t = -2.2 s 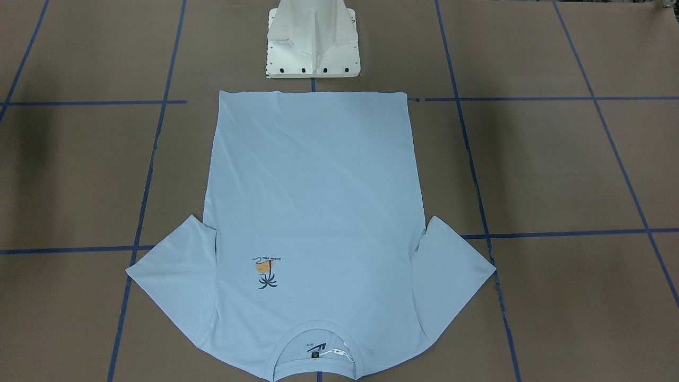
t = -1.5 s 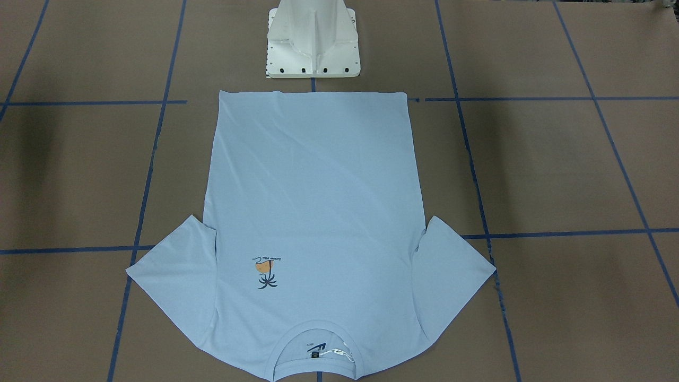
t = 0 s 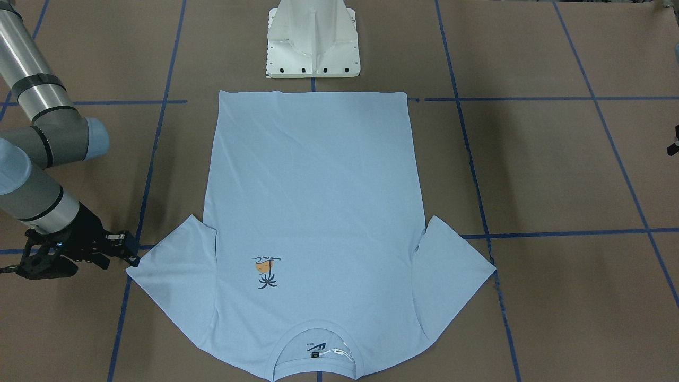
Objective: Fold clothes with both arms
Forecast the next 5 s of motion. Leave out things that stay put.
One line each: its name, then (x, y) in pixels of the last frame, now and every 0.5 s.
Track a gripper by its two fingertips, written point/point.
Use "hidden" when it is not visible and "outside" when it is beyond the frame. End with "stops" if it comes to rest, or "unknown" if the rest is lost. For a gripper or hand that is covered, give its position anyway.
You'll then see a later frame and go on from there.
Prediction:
robot's left gripper: outside/(669, 154) outside/(669, 154) outside/(669, 154) outside/(669, 154) outside/(669, 155) outside/(670, 155) outside/(670, 154) outside/(670, 153) outside/(668, 151) outside/(651, 166) (587, 224)/(547, 215)
robot's right gripper: (138, 264)/(107, 267) (143, 266)/(127, 267) (144, 268)/(129, 270) (136, 273)/(120, 274) (131, 276)/(117, 277) (132, 275)/(129, 275) (136, 274)/(133, 274) (177, 276)/(177, 276) (251, 271)/(251, 271) (269, 282)/(252, 280) (271, 242)/(232, 242)

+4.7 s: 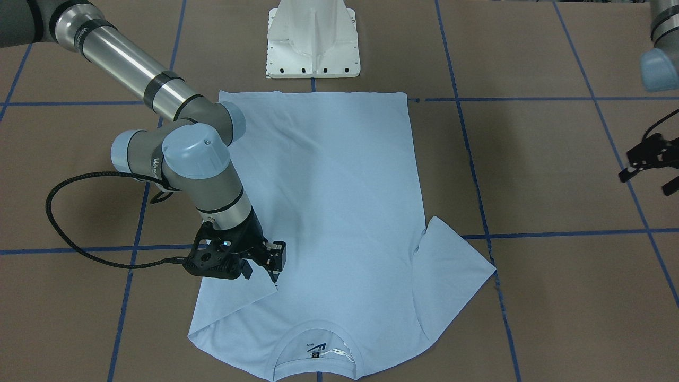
robot's left gripper: (661, 192)/(620, 180) (563, 241)/(523, 231) (533, 274)/(495, 266) (520, 287)/(485, 281) (512, 284)/(483, 280) (514, 279)/(489, 276) (502, 272)/(479, 269) (490, 269)/(486, 268) (470, 263)/(470, 263) (410, 260)/(410, 260) (394, 276)/(394, 276)
robot's right gripper: (275, 278)/(252, 275) (263, 228)/(224, 230) (243, 220)/(205, 222) (235, 215)/(198, 217) (208, 213)/(171, 215) (191, 222)/(152, 225) (186, 227)/(147, 229) stops

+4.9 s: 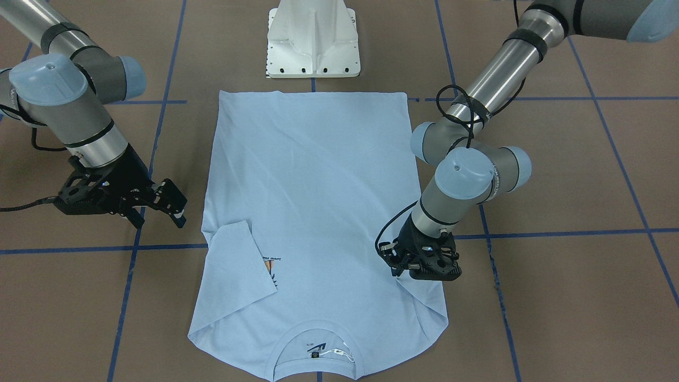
robot's left gripper: (395, 274)/(395, 274) (388, 277)/(387, 277) (399, 254)/(367, 250) (395, 207)/(363, 198) (402, 185)/(371, 178) (401, 165)/(370, 160) (396, 159)/(366, 155) (388, 159)/(359, 155) (384, 157)/(357, 153) (379, 152)/(353, 147) (381, 147)/(351, 144)
robot's right gripper: (182, 226)/(144, 227) (185, 228)/(146, 229) (212, 218)/(175, 218) (245, 182)/(213, 178) (252, 131)/(223, 125) (244, 115)/(217, 107) (247, 107)/(220, 99) (242, 106)/(216, 97) (235, 104)/(225, 101) (228, 101)/(227, 101) (231, 100)/(212, 93)

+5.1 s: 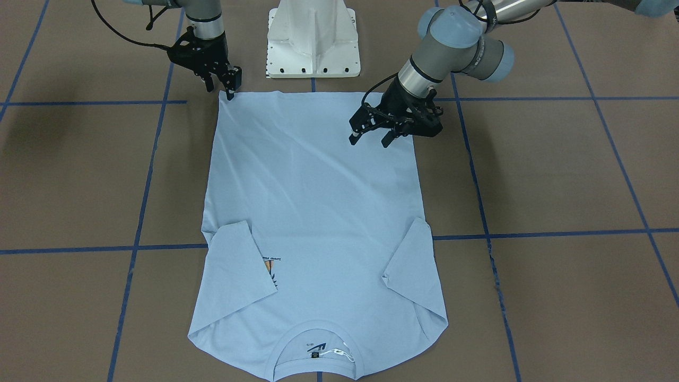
robot's left gripper: (381, 147)/(351, 144) (383, 147)/(353, 145) (384, 148)/(354, 145) (372, 130)/(344, 128) (395, 103)/(370, 101) (406, 92)/(378, 92) (405, 88)/(379, 90) (405, 91)/(384, 94) (406, 94)/(386, 97) (406, 96)/(388, 98) (395, 96)/(394, 96)
robot's right gripper: (230, 100)/(212, 93) (230, 99)/(214, 93) (224, 97)/(224, 97) stops

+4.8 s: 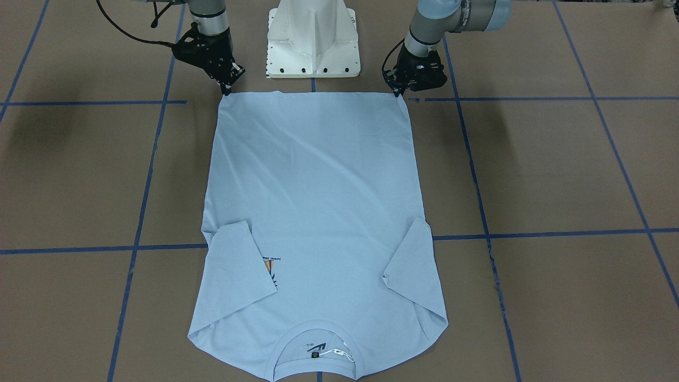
light blue T-shirt: (316, 238) (315, 229) (314, 220) (313, 220) (314, 230) (315, 239) (315, 251) (315, 257) (315, 261) stops
robot's left gripper: (400, 97)/(392, 98) (391, 90)/(391, 90) (388, 75)/(388, 75) (384, 50)/(384, 50) (384, 85)/(384, 86) (400, 163)/(399, 163) (430, 235)/(429, 235) (440, 268)/(440, 268) (441, 284)/(441, 284) (441, 290)/(441, 290) (441, 292)/(439, 293)
robot's right gripper: (227, 96)/(227, 95) (227, 95)/(227, 95) (224, 72)/(223, 72) (220, 59)/(219, 59) (216, 99)/(216, 99) (214, 168)/(213, 168) (196, 260)/(195, 260) (189, 296)/(189, 296) (189, 301)/(188, 301) (191, 307)/(190, 307) (187, 312)/(186, 312)

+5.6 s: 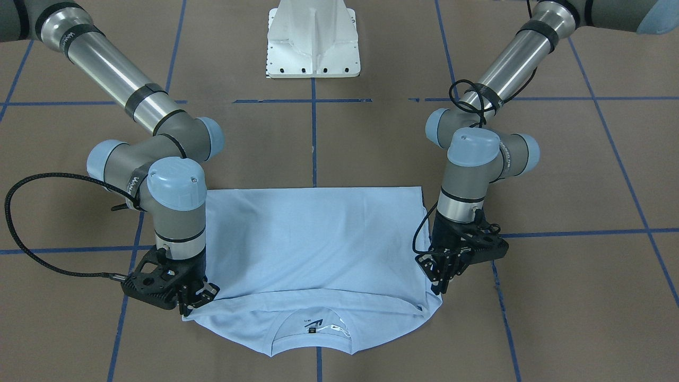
light blue T-shirt: (314, 264) (314, 264) (314, 264) (314, 264) (314, 264) (308, 255) (289, 228) (275, 197) (267, 160) (263, 142) (263, 142)
robot's left gripper: (441, 293)/(436, 294) (441, 292)/(431, 294) (434, 289)/(423, 291) (432, 288)/(420, 289) (429, 287)/(418, 288) (431, 286)/(419, 287) (428, 283)/(416, 284) (414, 262)/(405, 262) (400, 232)/(384, 230) (394, 179)/(377, 176) (380, 155)/(360, 159)
robot's right gripper: (188, 313)/(187, 313) (197, 307)/(182, 302) (203, 232)/(186, 225) (212, 209)/(197, 200) (213, 203)/(198, 194) (209, 198)/(207, 197) (205, 163)/(204, 163) (214, 79)/(213, 79) (228, 36)/(227, 36) (228, 66)/(210, 62) (234, 116)/(209, 109)

